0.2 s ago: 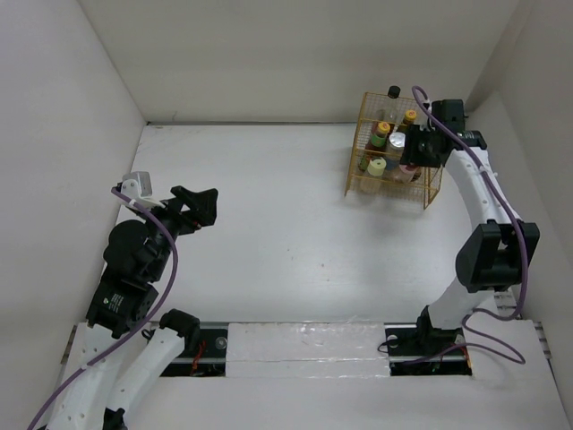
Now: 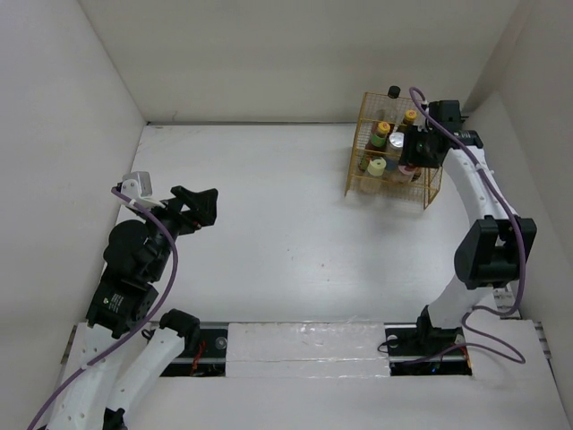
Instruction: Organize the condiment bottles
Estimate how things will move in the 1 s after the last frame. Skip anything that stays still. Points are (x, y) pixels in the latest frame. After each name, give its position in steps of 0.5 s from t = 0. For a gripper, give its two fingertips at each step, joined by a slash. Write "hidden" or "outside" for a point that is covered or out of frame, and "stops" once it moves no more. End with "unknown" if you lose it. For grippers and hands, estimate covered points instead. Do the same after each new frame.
robot's right gripper: (402, 163)/(418, 164) (395, 172)/(418, 174) (394, 152)/(427, 155)

